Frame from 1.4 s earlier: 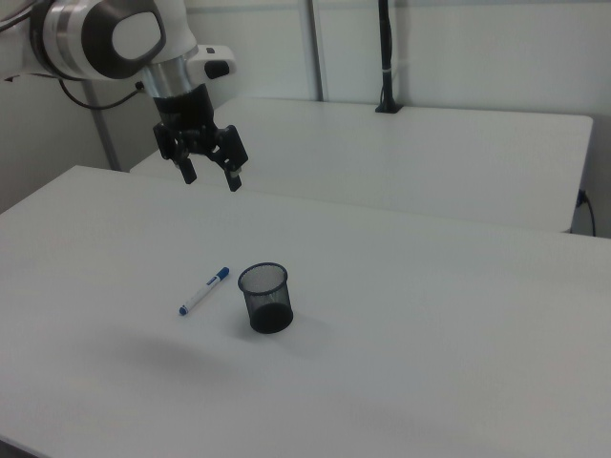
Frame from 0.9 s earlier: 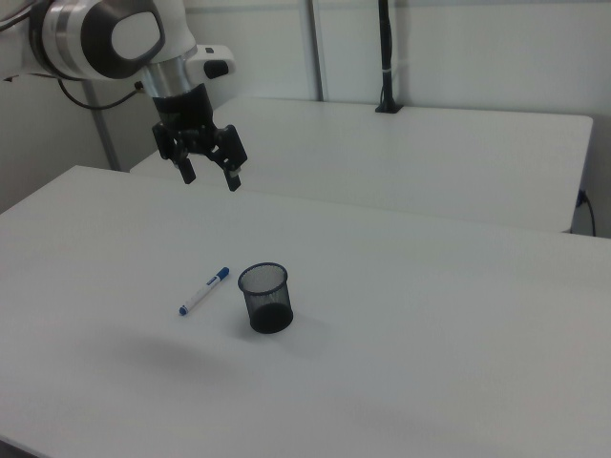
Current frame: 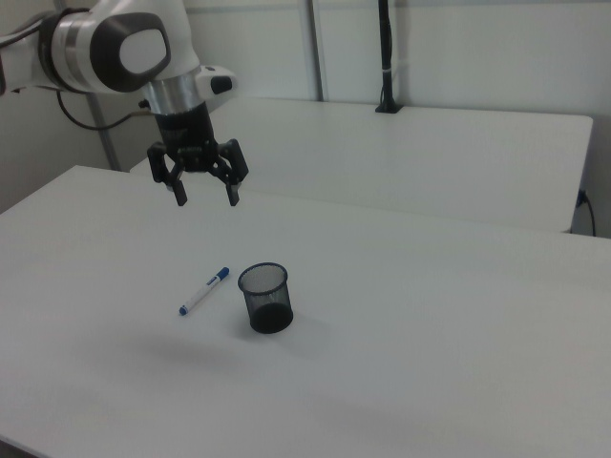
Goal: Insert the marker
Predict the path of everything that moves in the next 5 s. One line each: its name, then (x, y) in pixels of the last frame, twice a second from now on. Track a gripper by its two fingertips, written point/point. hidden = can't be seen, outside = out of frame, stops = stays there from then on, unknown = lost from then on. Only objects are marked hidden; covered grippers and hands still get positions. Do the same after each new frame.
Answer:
blue and white marker: (204, 291) (204, 291) (204, 291) (205, 289) (213, 259) (222, 228) (239, 227) (262, 243) (268, 260) (271, 277) (273, 287)
gripper: (235, 203)/(187, 203) (217, 243)/(176, 241) (229, 268)/(197, 262) (228, 277)/(208, 270) (223, 283)/(214, 281) (232, 240)/(226, 238) (259, 197)/(252, 195) (282, 220)/(275, 219) (281, 244)/(274, 243) (299, 241)/(271, 233) (292, 231)/(255, 220)

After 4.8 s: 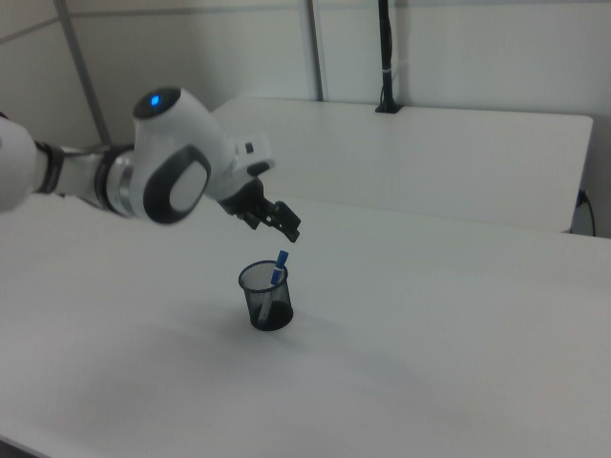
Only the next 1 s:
gripper: (296, 238)/(260, 227) (278, 217)/(238, 207) (241, 193)/(200, 182)

